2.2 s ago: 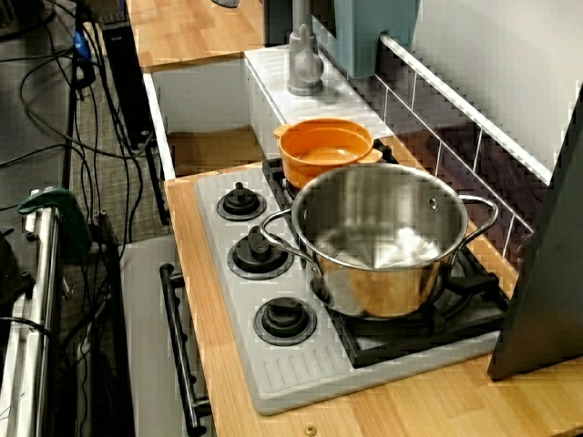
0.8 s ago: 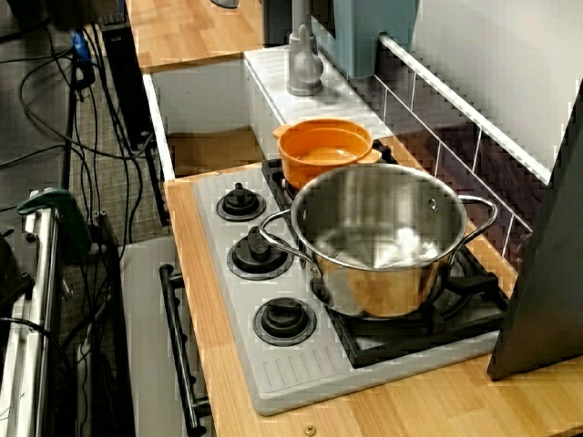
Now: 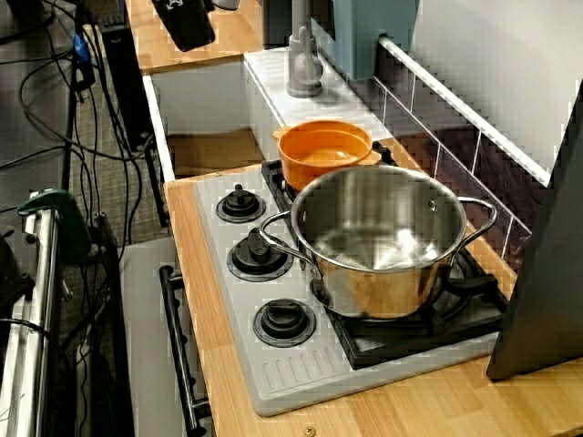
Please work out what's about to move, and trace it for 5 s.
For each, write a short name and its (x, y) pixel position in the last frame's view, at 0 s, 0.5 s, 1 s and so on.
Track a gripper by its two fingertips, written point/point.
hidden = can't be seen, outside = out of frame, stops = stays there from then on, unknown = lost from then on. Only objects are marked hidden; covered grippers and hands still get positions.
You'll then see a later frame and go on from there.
black robot gripper: (198, 46)/(206, 11) (233, 55)/(246, 18) (268, 64)/(286, 25) (293, 108)/(321, 67) (305, 151)/(355, 118) (312, 137)/(354, 101) (319, 124)/(353, 83) (326, 111)/(346, 69) (332, 103)/(319, 66) (334, 87)/(300, 61) (332, 67)/(286, 53)

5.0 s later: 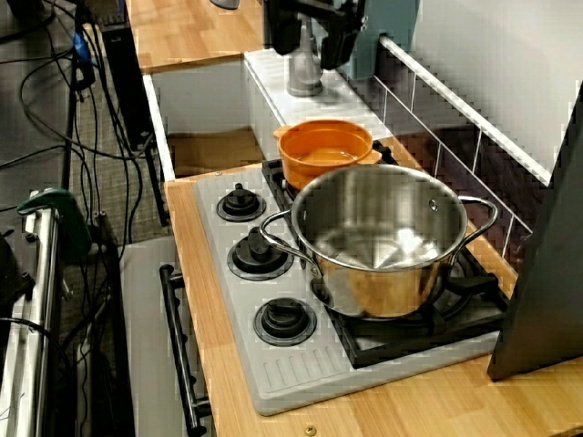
black robot gripper: (332, 67)/(286, 53) (340, 72)/(296, 57) (343, 66)/(300, 51) (345, 58)/(303, 41) outside outside outside (348, 18)/(305, 2) (345, 19)/(311, 1) (343, 20)/(318, 0) (318, 36)/(301, 5)

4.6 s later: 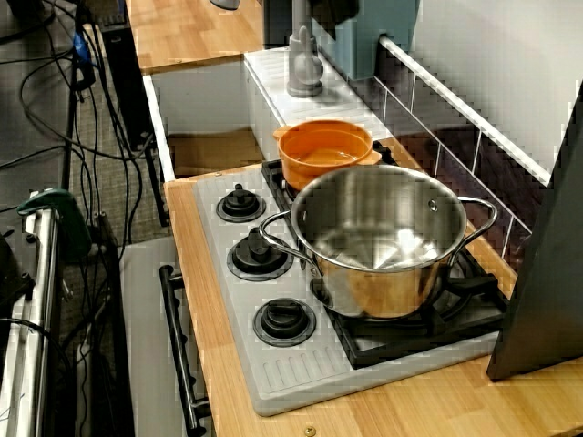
orange pot: (326, 155) (326, 155) (326, 155) (326, 155) (326, 155) (326, 155) (325, 154) (324, 154) (313, 155) (308, 144) (319, 97)
black robot gripper: (343, 20)/(319, 0) (313, 41)/(298, 9) (291, 62)/(282, 27) (287, 104)/(281, 66) (300, 122)/(292, 88) (313, 139)/(303, 110) (314, 141)/(308, 122) (313, 138)/(311, 130) (304, 137)/(302, 129) (299, 123)/(297, 115) (310, 76)/(308, 68)

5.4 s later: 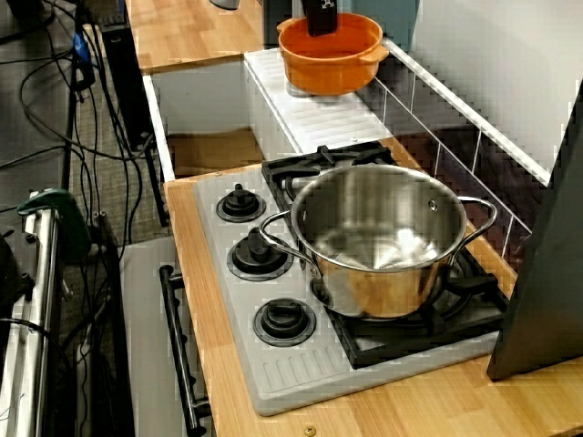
orange pot: (331, 54) (327, 55) (330, 66) (340, 93) (327, 126) (309, 153) (303, 156) stops
black robot gripper: (322, 35)/(320, 26) (319, 35)/(317, 27) (322, 46)/(320, 37) (331, 71)/(329, 62) (318, 103)/(316, 95) (302, 132)/(301, 123) (305, 134)/(297, 120) (310, 121)/(297, 103) (290, 123)/(289, 103) (262, 131)/(277, 111) (235, 139)/(265, 118)

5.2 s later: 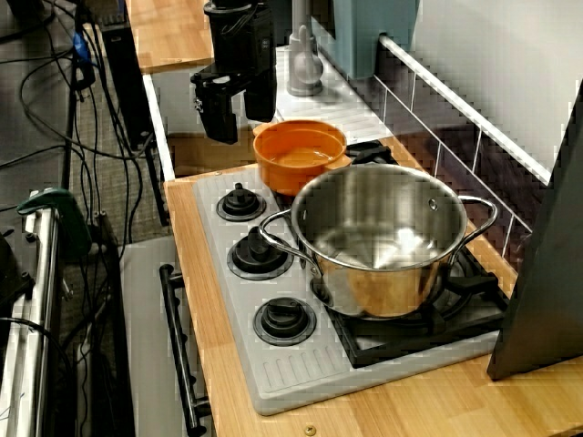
black robot gripper: (224, 142)/(261, 121) (233, 161)/(272, 139) (238, 179)/(279, 157) (242, 170)/(282, 154) (247, 170)/(283, 154) (248, 175)/(283, 159) (248, 183)/(284, 165) (244, 181)/(280, 164) (254, 183)/(285, 163) (263, 181)/(285, 165) (271, 178)/(281, 169)

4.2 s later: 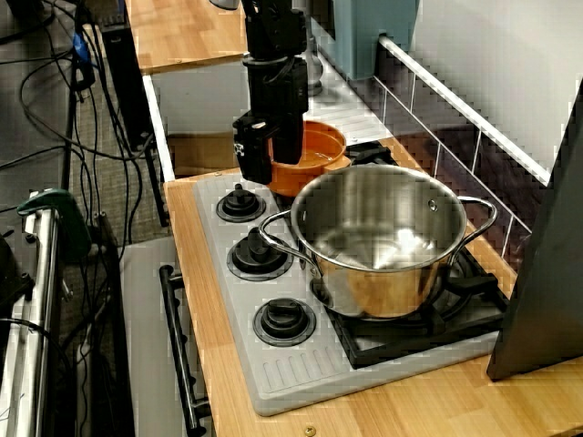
orange pot: (301, 157) (297, 151) (298, 144) (304, 135) (303, 118) (307, 112) (315, 96) (325, 71) (335, 42) (342, 14) (343, 11)
black robot gripper: (259, 183)/(287, 163) (266, 180)/(283, 167) (273, 172)/(283, 163) (279, 156)/(289, 147) (275, 139)/(288, 129) (277, 132)/(290, 122) (284, 116)/(297, 106) (295, 91)/(307, 81) (303, 62)/(315, 52) (310, 34)/(322, 24) (312, 33)/(324, 23)

